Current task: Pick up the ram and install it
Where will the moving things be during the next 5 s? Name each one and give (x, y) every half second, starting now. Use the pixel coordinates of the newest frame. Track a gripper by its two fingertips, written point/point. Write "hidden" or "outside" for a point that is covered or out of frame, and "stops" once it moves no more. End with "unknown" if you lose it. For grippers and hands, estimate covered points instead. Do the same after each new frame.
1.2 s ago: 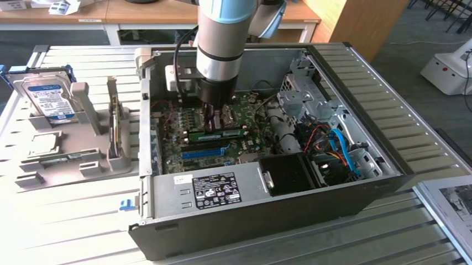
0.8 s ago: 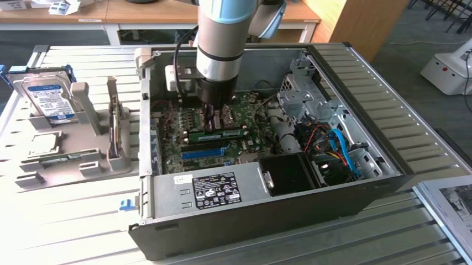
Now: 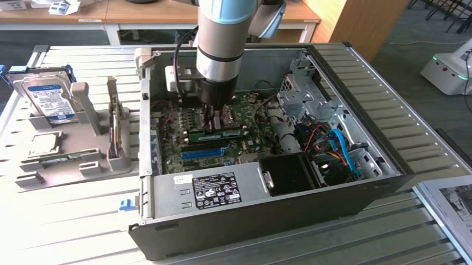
black robot gripper: (209, 133)/(209, 131) (209, 133)/(209, 131) (209, 134)/(209, 131) (209, 134)/(209, 132) (209, 134)/(209, 132) (209, 132)/(208, 129) (209, 129)/(208, 127) (209, 125)/(208, 123) (209, 123)/(209, 121) (210, 120)/(209, 118) (210, 116)/(209, 114)

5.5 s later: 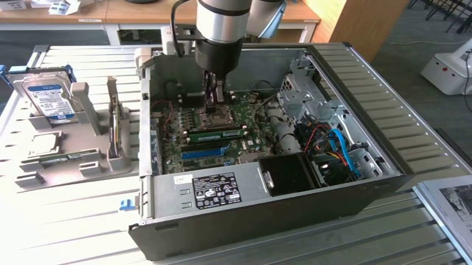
black robot gripper: (210, 113)/(209, 110) (212, 110)/(211, 108) (213, 108)/(213, 106) (215, 105)/(214, 103) (217, 103)/(216, 101) (221, 103)/(221, 101) (225, 102)/(224, 100) stops

